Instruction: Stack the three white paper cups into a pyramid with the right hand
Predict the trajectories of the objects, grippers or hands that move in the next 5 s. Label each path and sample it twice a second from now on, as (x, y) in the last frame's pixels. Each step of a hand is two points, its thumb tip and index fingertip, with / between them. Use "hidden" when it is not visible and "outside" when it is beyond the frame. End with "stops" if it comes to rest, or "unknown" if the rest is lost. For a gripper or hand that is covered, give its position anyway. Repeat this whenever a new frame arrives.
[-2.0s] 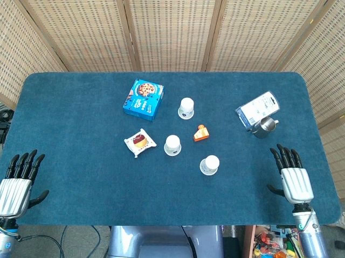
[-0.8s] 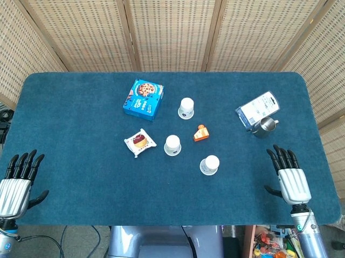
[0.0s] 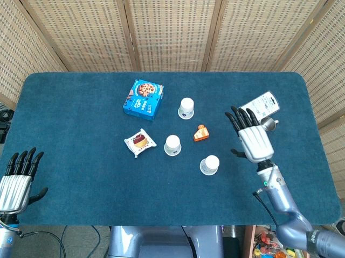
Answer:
left robot hand: (47, 189)/(42, 153) (44, 186)/(38, 150) (42, 184)/(36, 148) (42, 182)/(36, 147) (44, 182)/(38, 147) (45, 182)/(41, 147) (47, 183)/(44, 148) (49, 183)/(46, 149) (50, 184)/(48, 149) (52, 184)/(50, 150) (54, 185)/(53, 151)
right robot hand: (232, 150)/(226, 113) (202, 121)/(192, 84) (187, 116)/(177, 83) (181, 115)/(172, 86) (186, 117)/(178, 90) (188, 120)/(180, 94) (187, 121)/(180, 97) (187, 121)/(180, 97) (187, 119)/(180, 96) (189, 118)/(183, 94) (193, 119)/(188, 95)

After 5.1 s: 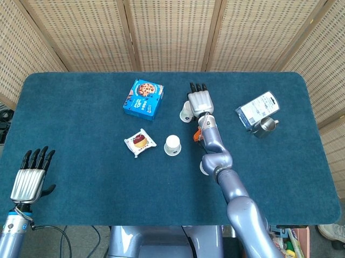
white paper cup: (189, 111) (188, 111) (190, 101) (194, 94) (204, 110) (231, 126) (247, 149) (239, 168) (234, 171) (230, 169) (226, 168)
left robot hand: (54, 185)/(54, 151) (56, 186)/(56, 152) (56, 187)/(55, 152) (58, 190)/(58, 155) (60, 192)/(61, 157) (63, 195)/(66, 160) (65, 197)/(70, 162) stops
right robot hand: (194, 119)/(189, 96) (194, 116)/(188, 94) (196, 108)/(189, 85) (202, 103)/(194, 79) (213, 119)/(204, 95) (241, 137)/(231, 113) (258, 159)/(250, 135) (250, 177)/(239, 154) (245, 178)/(233, 156) (241, 176)/(228, 153) (237, 175)/(224, 153)

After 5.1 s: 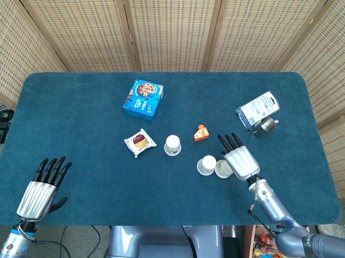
white paper cup: (172, 146) (172, 146) (172, 146) (172, 146) (172, 146) (172, 146) (173, 146) (173, 145) (179, 139) (207, 136) (230, 145)
right robot hand: (236, 175)/(223, 153) (235, 169)/(221, 144) (231, 157)/(218, 127) (205, 152)/(190, 120) (183, 153)/(170, 126) (174, 151)/(162, 126) (176, 152)/(166, 128) (178, 152)/(168, 130) (184, 147)/(174, 124) (213, 144)/(204, 119) (236, 154)/(229, 128)

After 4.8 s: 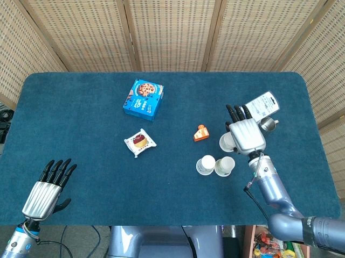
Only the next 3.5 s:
white paper cup: (230, 141) (231, 151) (227, 155) (223, 158) stops
right robot hand: (236, 150)/(227, 124) (238, 160)/(231, 133) (233, 163)/(227, 137) (229, 166)/(223, 140) (226, 167)/(220, 141) (228, 168)/(219, 139) (240, 166)/(229, 130) (265, 169)/(261, 131)

